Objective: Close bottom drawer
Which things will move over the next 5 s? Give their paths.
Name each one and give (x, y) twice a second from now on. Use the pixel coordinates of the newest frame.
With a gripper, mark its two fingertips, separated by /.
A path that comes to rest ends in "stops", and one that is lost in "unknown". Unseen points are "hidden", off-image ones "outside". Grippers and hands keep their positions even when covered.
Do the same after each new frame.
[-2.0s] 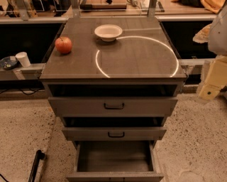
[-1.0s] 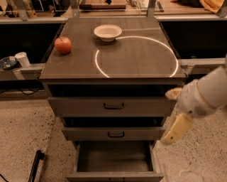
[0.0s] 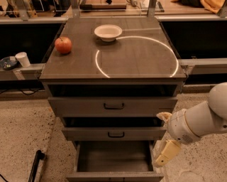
robot gripper with yellow fingers: (157, 115)/(155, 165) (151, 121)/(146, 169) (148, 122)/(143, 171) (143, 124)/(140, 173) (134, 133)/(133, 179) (134, 136)/(133, 180) (133, 136)/(133, 179) (132, 148)/(132, 178) (131, 159)/(131, 177) (128, 174)/(128, 179) (127, 181)/(128, 181)

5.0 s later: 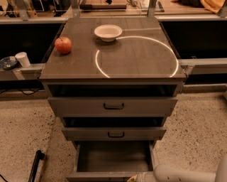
gray drawer with black handle: (115, 162) (115, 162) (115, 162) (115, 162) (115, 159) (115, 155) (115, 155) (115, 155) (115, 155) (115, 153) (115, 150)
robot gripper with yellow fingers: (127, 181)/(128, 181) (129, 181)/(129, 181) (131, 181)/(131, 181) (129, 181)/(129, 181) (132, 174)/(131, 181) (134, 168)/(133, 181) (131, 169)/(131, 181) (130, 173)/(130, 181) (131, 171)/(131, 181) (133, 164)/(133, 181) (137, 157)/(135, 181)

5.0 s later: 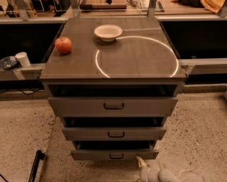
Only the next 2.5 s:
robot gripper with yellow fingers: (137, 157)/(135, 181) (135, 157)/(134, 181) (130, 161)/(129, 177) (130, 160)/(130, 167) (134, 153)/(132, 173) (137, 148)/(133, 177)

